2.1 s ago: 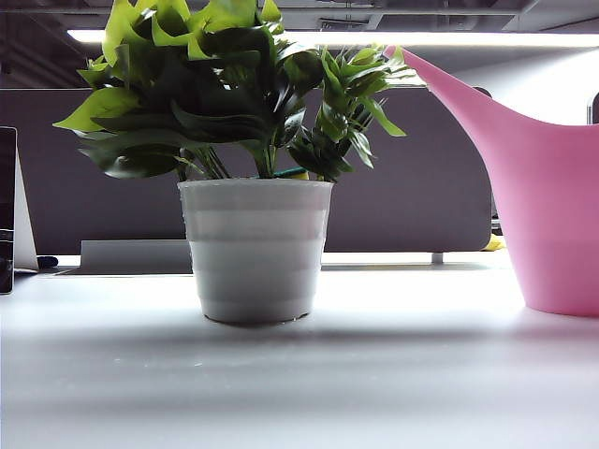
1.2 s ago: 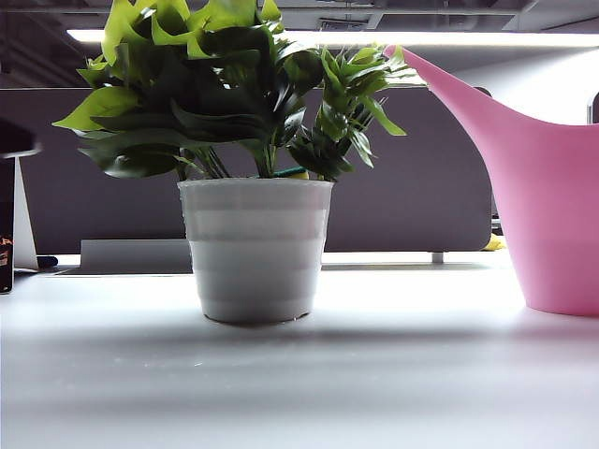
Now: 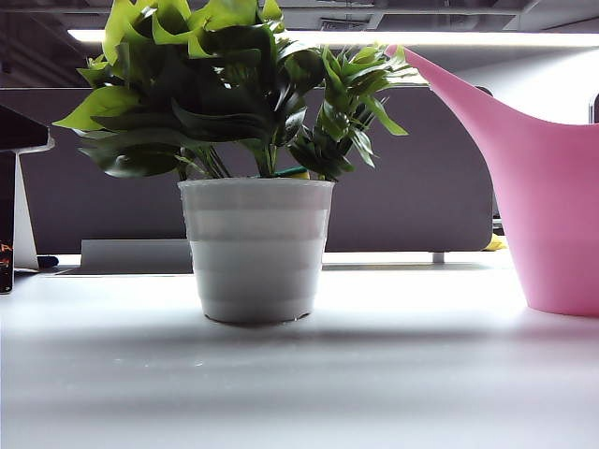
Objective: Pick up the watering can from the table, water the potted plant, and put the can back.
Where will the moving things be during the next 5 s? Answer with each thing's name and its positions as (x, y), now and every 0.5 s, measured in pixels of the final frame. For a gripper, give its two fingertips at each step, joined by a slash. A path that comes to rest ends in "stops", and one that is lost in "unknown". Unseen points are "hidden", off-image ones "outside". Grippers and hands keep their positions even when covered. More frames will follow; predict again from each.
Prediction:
pink watering can: (547, 192) (547, 192) (550, 192) (559, 174) (577, 94) (583, 53) (583, 38) (581, 26) (573, 21) (559, 23) (548, 20)
robot's left gripper: (55, 143)/(55, 143) (55, 143)/(55, 143) (55, 144)/(55, 144) (51, 145)/(51, 145) outside outside outside outside outside outside outside

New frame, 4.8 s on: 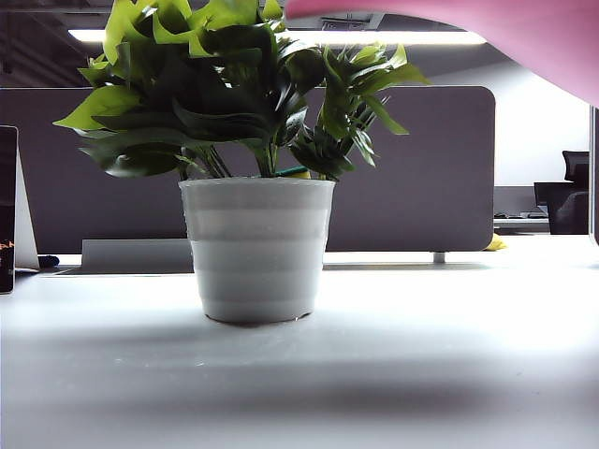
pink watering can: (548, 23) (547, 17) (545, 12) (542, 9) (541, 7) (539, 8) (545, 6) (575, 6) (581, 15) (585, 38) (581, 75)

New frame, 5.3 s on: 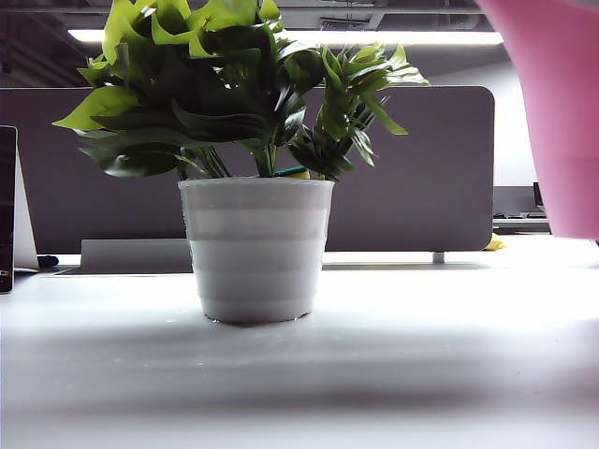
pink watering can: (576, 95) (561, 147) (552, 185) (551, 185) (547, 191) stops

